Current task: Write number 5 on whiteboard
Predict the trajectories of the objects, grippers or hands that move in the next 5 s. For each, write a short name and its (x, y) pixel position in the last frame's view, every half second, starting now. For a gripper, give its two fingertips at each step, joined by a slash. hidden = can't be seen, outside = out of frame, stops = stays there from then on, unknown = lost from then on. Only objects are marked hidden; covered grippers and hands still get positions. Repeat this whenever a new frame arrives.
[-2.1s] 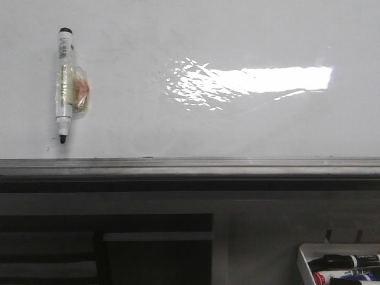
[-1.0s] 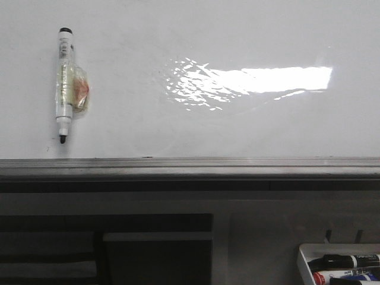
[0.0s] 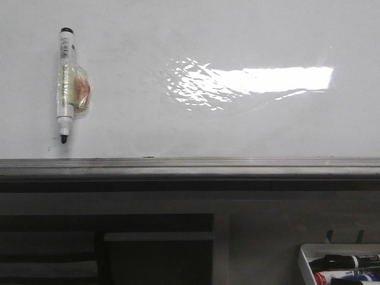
white marker with taped red magnet: (65, 85) (65, 85) (65, 85) (65, 85) (65, 85) (65, 85) (65, 85) (65, 85) (82, 86) (125, 90) (138, 88)
left gripper: outside outside outside outside outside outside (59, 79)/(15, 68) (91, 105)/(38, 75) (91, 128)/(62, 106) (108, 148)/(89, 123) (116, 150)/(101, 120)

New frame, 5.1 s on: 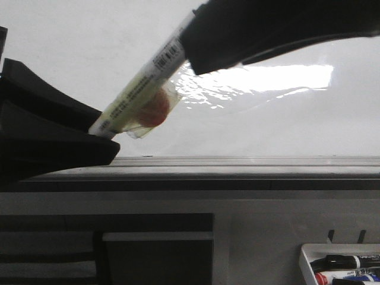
white marker with taped red magnet: (140, 87) (138, 90) (146, 92) (163, 40) (169, 7) (172, 38) (158, 53) (159, 33) (168, 10) (190, 5) (131, 34)
left gripper: (118, 150)/(102, 119) (116, 150)/(101, 119) (117, 162)/(104, 108) outside outside outside outside outside outside outside (99, 73)/(78, 43)
right gripper: (188, 56)/(205, 50) (131, 75)/(153, 72) (138, 74)/(163, 74) (165, 30)/(188, 30) (173, 0)/(193, 0) (167, 23)/(190, 27) (151, 36)/(175, 40) (153, 18)/(176, 21) (165, 0)/(187, 1) (190, 0)/(211, 0) (125, 11)/(156, 13)

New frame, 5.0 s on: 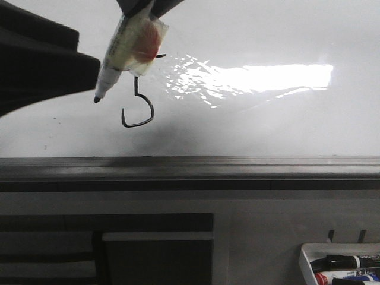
white marker with taped red magnet: (131, 34) (132, 50) (134, 55) (96, 58) (58, 62) (59, 71) stops
left gripper: (99, 73)/(78, 43) (128, 101)/(112, 77) (128, 106)/(112, 85) (98, 98)/(82, 61) (68, 90)/(52, 37) (76, 87)/(52, 36) (9, 1)/(0, 0) outside outside outside outside
right gripper: (125, 11)/(156, 13) (123, 24)/(158, 27) (123, 28)/(160, 32) outside outside outside outside outside outside outside outside

